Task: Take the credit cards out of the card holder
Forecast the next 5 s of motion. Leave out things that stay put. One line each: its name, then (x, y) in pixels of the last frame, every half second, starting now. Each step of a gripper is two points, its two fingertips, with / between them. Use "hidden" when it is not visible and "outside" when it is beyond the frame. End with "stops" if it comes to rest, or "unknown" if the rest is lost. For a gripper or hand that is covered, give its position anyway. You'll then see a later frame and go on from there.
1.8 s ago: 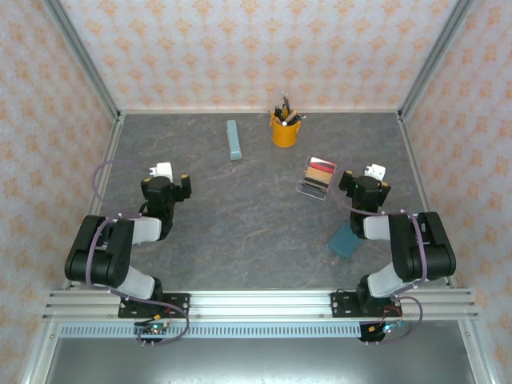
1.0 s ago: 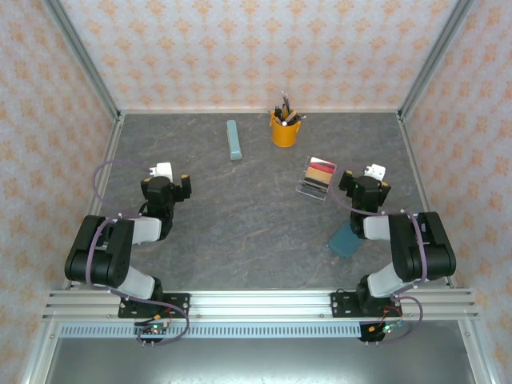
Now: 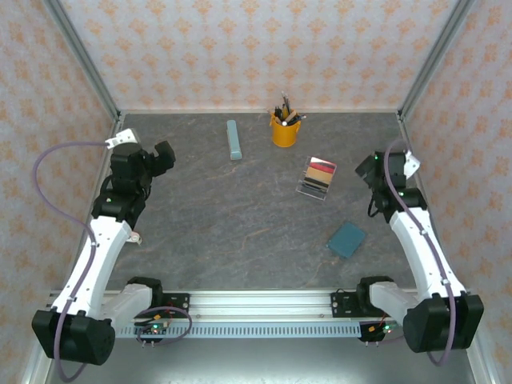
teal card holder: (346, 239) (345, 239) (328, 232) (290, 223) (274, 222) (274, 222) (274, 222) (256, 209) (238, 203) (238, 214) (234, 220)
robot's left gripper: (133, 159)/(162, 146) (154, 176)/(181, 164) (164, 180)/(190, 169) (191, 200)/(215, 188) (231, 217)/(244, 209) (254, 222)/(264, 216) (263, 220)/(270, 216) (255, 208)/(258, 208) (226, 191)/(228, 191) (231, 209)/(244, 217) (188, 201)/(218, 197)
robot's right gripper: (371, 166)/(394, 187) (350, 228)/(369, 245) (335, 230)/(350, 240) (273, 217)/(289, 220) (280, 213)/(293, 218) (284, 220)/(291, 222) (283, 220)/(290, 222) (287, 207)/(300, 212) (306, 195)/(328, 206) (317, 197)/(339, 210) (273, 197)/(295, 201)

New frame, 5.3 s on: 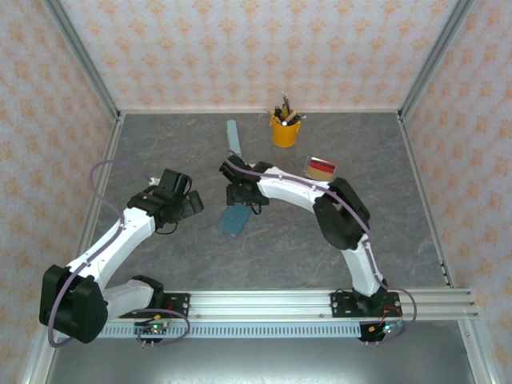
teal card holder: (234, 220) (235, 222) (235, 227) (234, 230) (235, 230) (239, 226) (242, 222) (244, 219) stops
robot's left gripper: (166, 215)/(194, 204) (168, 216)/(195, 204) (183, 227)/(207, 212) (205, 238)/(218, 227) (218, 237)/(227, 228) (227, 228)/(235, 221) (234, 222)/(237, 219) (237, 213)/(239, 212) stops
robot's right gripper: (236, 199)/(258, 198) (237, 204)/(258, 202) (250, 224)/(271, 221) (243, 220)/(257, 218) (246, 227)/(254, 226) (246, 230)/(253, 231) (248, 227)/(255, 228) (249, 211)/(261, 213) (244, 207)/(253, 210) stops

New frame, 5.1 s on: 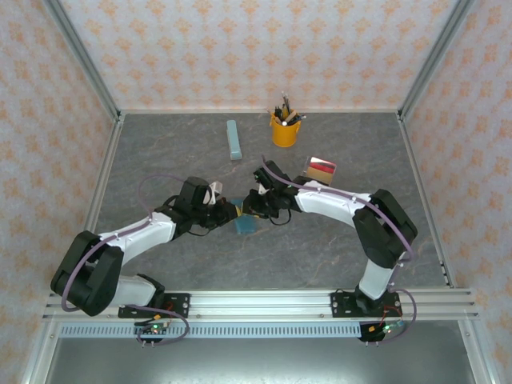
robot's left gripper: (237, 215)/(239, 214) (237, 214)/(239, 213) (238, 213)/(239, 213) (238, 213)/(239, 212) (236, 213)/(237, 212) (232, 208)/(233, 208) (235, 210)/(237, 209) (242, 215)/(243, 214) (242, 215)/(244, 214) (228, 221)/(244, 213) (203, 212)/(227, 200)
robot's right gripper: (246, 211)/(251, 212) (263, 214)/(265, 215) (249, 203)/(259, 208) (242, 207)/(249, 212) (245, 211)/(248, 213) (261, 226)/(264, 228) (254, 210)/(267, 215) (256, 218)/(264, 220) (261, 216)/(267, 217) (265, 213)/(266, 213) (256, 207)/(256, 207)

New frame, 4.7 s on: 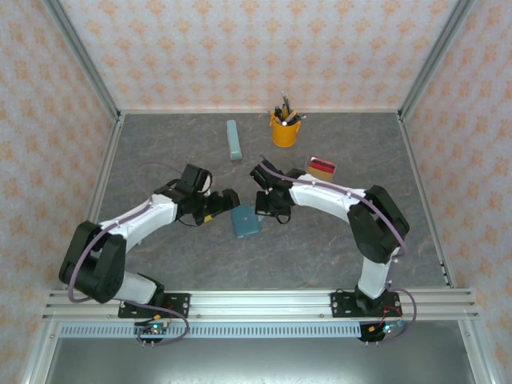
robot's left gripper: (215, 215)/(237, 205) (197, 217)/(220, 204) (197, 222)/(219, 209) (209, 223)/(225, 213) (230, 217)/(238, 213) (235, 214)/(246, 209) (242, 216)/(250, 212) (260, 214)/(266, 212) (259, 220)/(264, 218) (261, 218)/(270, 213) (261, 217)/(266, 214)
robot's right gripper: (266, 212)/(266, 212) (251, 207)/(251, 207) (245, 207)/(245, 207) (268, 207)/(268, 207) (287, 218)/(287, 218) (286, 217)/(286, 217) (286, 219)/(286, 219) (284, 219)/(285, 219) (280, 204)/(291, 207) (270, 204)/(280, 208) (263, 212)/(265, 213)

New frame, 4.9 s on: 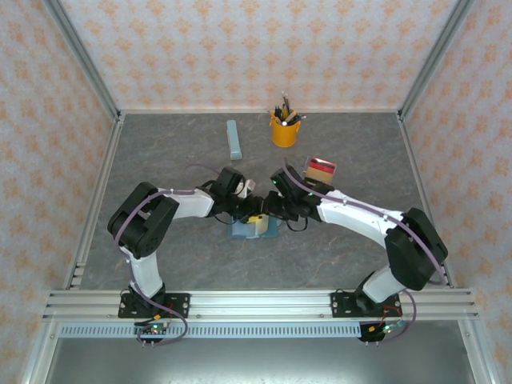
robot's left gripper: (262, 217)/(270, 213) (261, 217)/(264, 215) (262, 217)/(262, 216) (247, 206)/(252, 204) (231, 214)/(241, 210) (234, 217)/(242, 214) (238, 218)/(246, 215) (251, 215)/(256, 213) (259, 215)/(266, 211) (261, 218)/(262, 217) (245, 206)/(249, 205)
robot's right gripper: (266, 209)/(271, 211) (263, 213)/(264, 214) (270, 221)/(271, 221) (269, 221)/(270, 221) (269, 221)/(269, 221) (269, 221)/(269, 221) (268, 221)/(269, 221) (268, 221)/(269, 221) (276, 219)/(277, 219) (272, 217)/(273, 218) (271, 221)/(271, 222)

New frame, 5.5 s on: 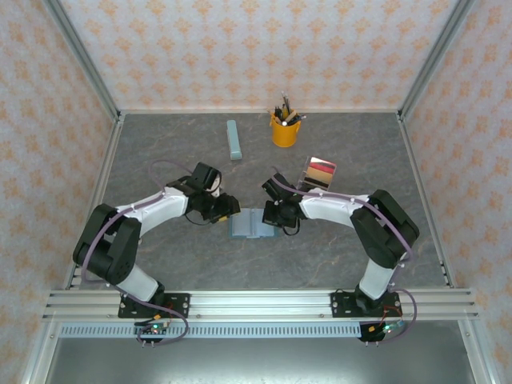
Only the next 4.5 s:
robot's left gripper: (229, 217)/(239, 212) (233, 223)/(241, 219) (237, 221)/(242, 219) (249, 217)/(254, 215) (255, 216)/(260, 213) (252, 213)/(258, 210) (247, 213)/(251, 211) (250, 219)/(254, 217) stops
robot's right gripper: (271, 221)/(271, 221) (271, 221)/(271, 221) (271, 221)/(271, 221) (271, 221)/(271, 221) (277, 218)/(277, 218) (278, 211)/(279, 211) (270, 214)/(270, 214) (271, 220)/(271, 220) stops

